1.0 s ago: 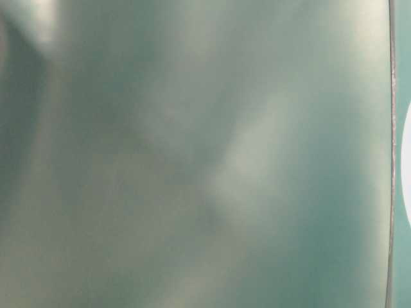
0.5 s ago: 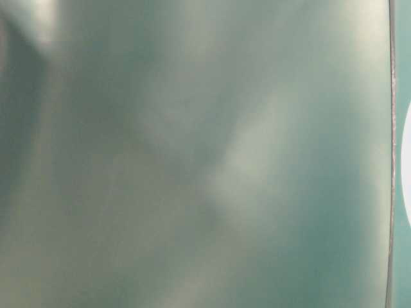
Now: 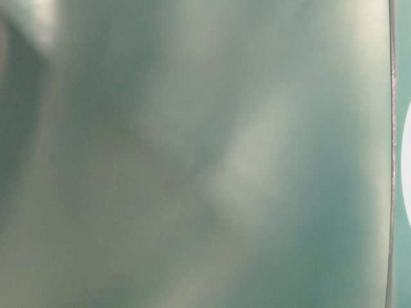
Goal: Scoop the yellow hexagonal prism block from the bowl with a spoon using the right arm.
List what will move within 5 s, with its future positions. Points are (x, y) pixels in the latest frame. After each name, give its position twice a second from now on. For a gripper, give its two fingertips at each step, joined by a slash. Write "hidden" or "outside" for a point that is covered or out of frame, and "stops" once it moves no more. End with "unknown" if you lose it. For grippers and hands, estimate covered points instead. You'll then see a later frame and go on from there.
red spoon: hidden hidden hidden hidden hidden hidden hidden hidden (379, 53) (382, 65) (387, 71)
robot's right gripper: outside outside outside outside outside outside outside outside (350, 20)/(350, 32) (355, 61)/(360, 64) (371, 70)/(369, 69)

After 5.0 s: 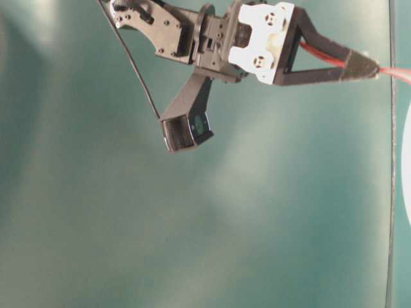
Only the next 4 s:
red spoon: (387, 71) (401, 72) (405, 96) (399, 123) (393, 149) (386, 164) (378, 158) (309, 147) (253, 137)
yellow hexagonal prism block: hidden hidden hidden hidden hidden hidden (404, 222) (319, 199) (250, 180)
robot's right gripper: (371, 69)/(369, 68) (393, 74)/(388, 72) outside/(407, 101) (410, 148)/(402, 141) (399, 165)/(393, 156) (369, 173)/(366, 163) (357, 154)/(354, 148) (241, 116)/(247, 117) (233, 111)/(239, 113)

